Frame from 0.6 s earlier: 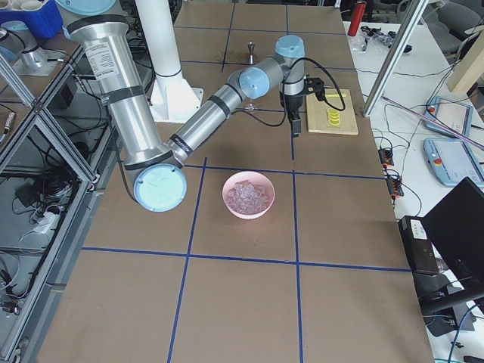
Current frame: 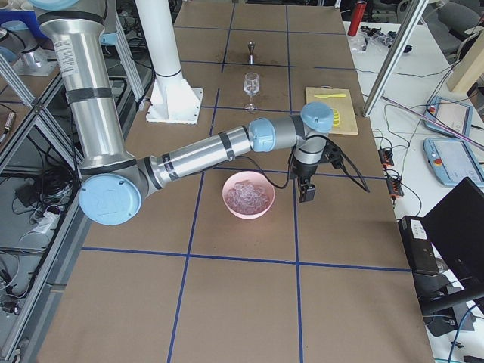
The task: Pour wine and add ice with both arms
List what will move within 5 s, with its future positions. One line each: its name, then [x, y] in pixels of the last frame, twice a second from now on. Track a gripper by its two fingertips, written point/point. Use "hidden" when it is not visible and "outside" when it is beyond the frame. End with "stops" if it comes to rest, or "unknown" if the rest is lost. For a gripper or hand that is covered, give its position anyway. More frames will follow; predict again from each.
robot's right gripper: [292, 181]/[301, 202] [283, 209]/[290, 233] [271, 221]/[274, 248] [274, 220]/[274, 247] [275, 222]/[274, 249] [276, 228]/[276, 255] stops

